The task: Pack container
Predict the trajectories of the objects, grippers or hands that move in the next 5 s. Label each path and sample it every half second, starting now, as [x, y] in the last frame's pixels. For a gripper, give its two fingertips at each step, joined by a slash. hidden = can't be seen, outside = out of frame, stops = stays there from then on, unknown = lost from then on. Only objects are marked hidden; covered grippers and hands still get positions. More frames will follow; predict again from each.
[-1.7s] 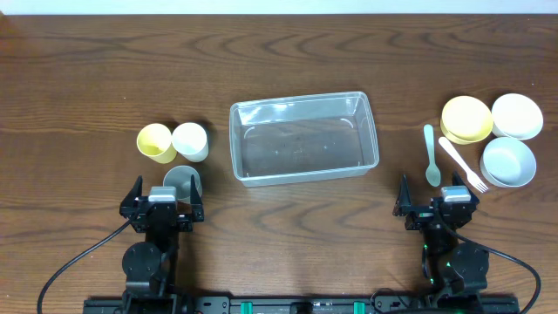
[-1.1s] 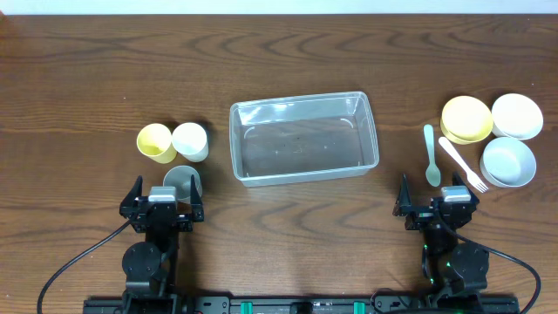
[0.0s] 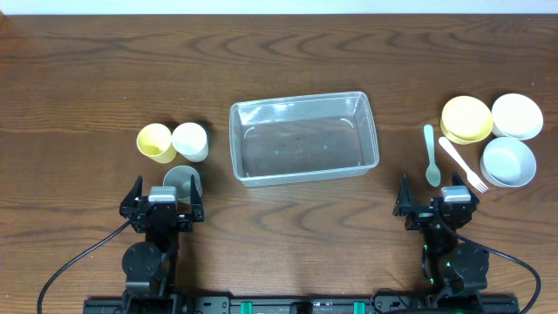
grey cup: [183, 184] [183, 184] [183, 184] [183, 184] [183, 184] hidden hidden hidden hidden [258, 132] [258, 131]
robot's left gripper: [142, 177]/[191, 178] [142, 177]/[191, 178] [140, 186]/[186, 179] [139, 172]/[189, 162] [169, 186]/[208, 177] [187, 193]/[208, 188] [197, 192]/[198, 192] [228, 133]/[229, 133] [267, 131]/[268, 131] [259, 138]/[277, 144] [210, 87]/[248, 94]
robot's right gripper: [404, 176]/[452, 173] [402, 176]/[450, 173] [395, 178]/[440, 175] [393, 153]/[440, 155] [383, 164]/[426, 167] stops

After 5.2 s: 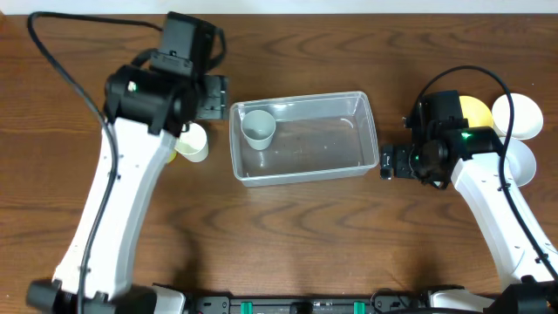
white cup: [190, 142] [190, 142] [193, 147] [186, 136] hidden hidden hidden [248, 160] stops
robot's left gripper: [173, 96]/[212, 98] [185, 141]/[217, 142] [202, 153]/[208, 153] [202, 150]/[203, 150] [236, 120]/[237, 120] [275, 156]/[276, 157] [279, 161]/[280, 162] [264, 169]/[264, 170] [251, 167]/[271, 174] [168, 114]/[211, 114] [148, 138]/[183, 129]

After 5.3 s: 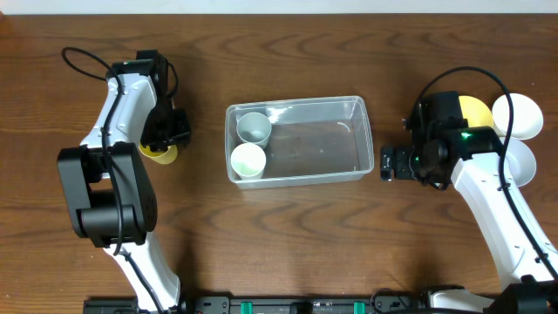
yellow cup: [158, 145] [164, 147] [180, 122] hidden hidden hidden hidden [280, 124] stops
robot's left gripper: [168, 150]/[184, 146] [176, 152]/[177, 151] [230, 113]/[231, 113] [302, 130]/[303, 131] [300, 141]/[300, 142] [284, 133]/[290, 142] [275, 121]/[294, 148] [256, 88]/[292, 119] [138, 108]/[190, 102] [137, 123]/[184, 111] [139, 123]/[185, 111]
robot's right gripper: [382, 168]/[425, 171] [382, 168]/[425, 171] [382, 168]/[425, 171] [382, 168]/[425, 171] [382, 168]/[425, 170] [382, 169]/[425, 171] [382, 169]/[425, 172] [382, 169]/[425, 172] [403, 117]/[451, 122] [444, 114]/[488, 122] [438, 129]/[460, 132]

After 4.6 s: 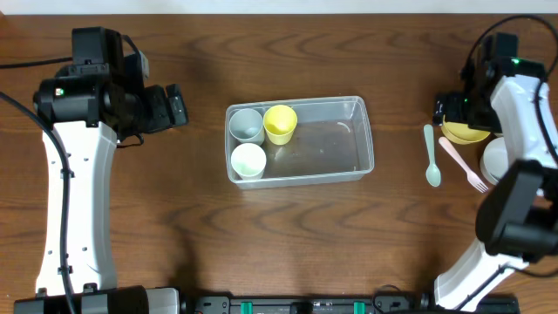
yellow bowl: [466, 120] [466, 120] [468, 128] [448, 93] [390, 100] [333, 121] [333, 131] [330, 134] stops
grey bowl: [508, 162] [508, 162] [511, 166] hidden hidden [511, 166] [511, 166] [511, 166] [511, 166] [507, 159] [487, 128]
robot's right gripper: [438, 120]/[481, 126] [441, 128]/[457, 130] [445, 125]/[445, 125] [426, 101]/[426, 101] [343, 93]/[343, 93] [313, 130]/[313, 130] [315, 132]/[330, 126] [369, 94]/[394, 91] [485, 114]/[512, 127] [471, 160]/[493, 173] [478, 171]/[478, 171]

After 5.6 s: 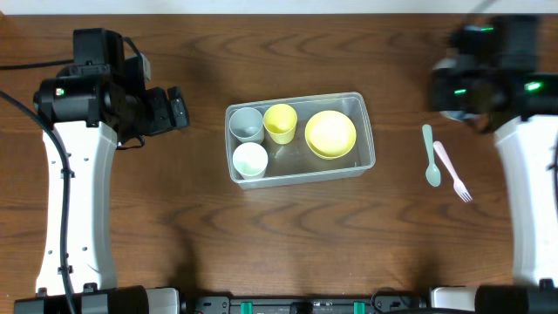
grey bowl: [464, 90] hidden [330, 133] stops
white bowl: hidden [518, 117] [518, 117] [518, 117] [518, 117] [512, 121] [504, 129] [461, 91] [399, 86] [343, 123] [332, 131]
robot's right gripper: [425, 86]/[425, 86] [322, 123]/[322, 123] [312, 137]/[333, 123] [451, 61]/[496, 65] [487, 99]/[522, 113] [471, 119]/[499, 129] [480, 128]/[480, 129] [458, 83]/[458, 83] [338, 99]/[338, 99] [307, 136]/[323, 127] [324, 121]/[342, 115]

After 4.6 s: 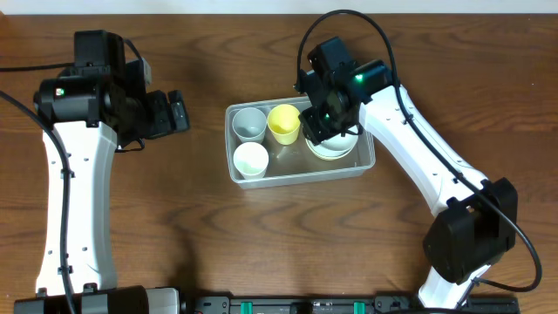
mint green spoon: hidden hidden [432, 156] [432, 156] [432, 156] [432, 156] [426, 156] [419, 147] [386, 99] [316, 129] [317, 154]
robot's left gripper: [140, 131]/[186, 119] [140, 131]/[186, 119] [140, 131]/[186, 119] [140, 133]/[187, 121] [141, 133]/[187, 121] [141, 133]/[187, 121] [141, 133]/[187, 121] [141, 133]/[187, 121] [147, 131]/[194, 123] [165, 135]/[212, 137] [164, 135]/[211, 136]
robot's right gripper: [306, 135]/[324, 126] [345, 104]/[373, 98] [426, 119]/[462, 124] [409, 157]/[441, 162] [409, 162]/[440, 166] [413, 159]/[436, 162] [421, 159]/[428, 160] [421, 159]/[424, 159] [374, 98]/[377, 96] [318, 136]/[319, 133] [322, 160]/[322, 156]

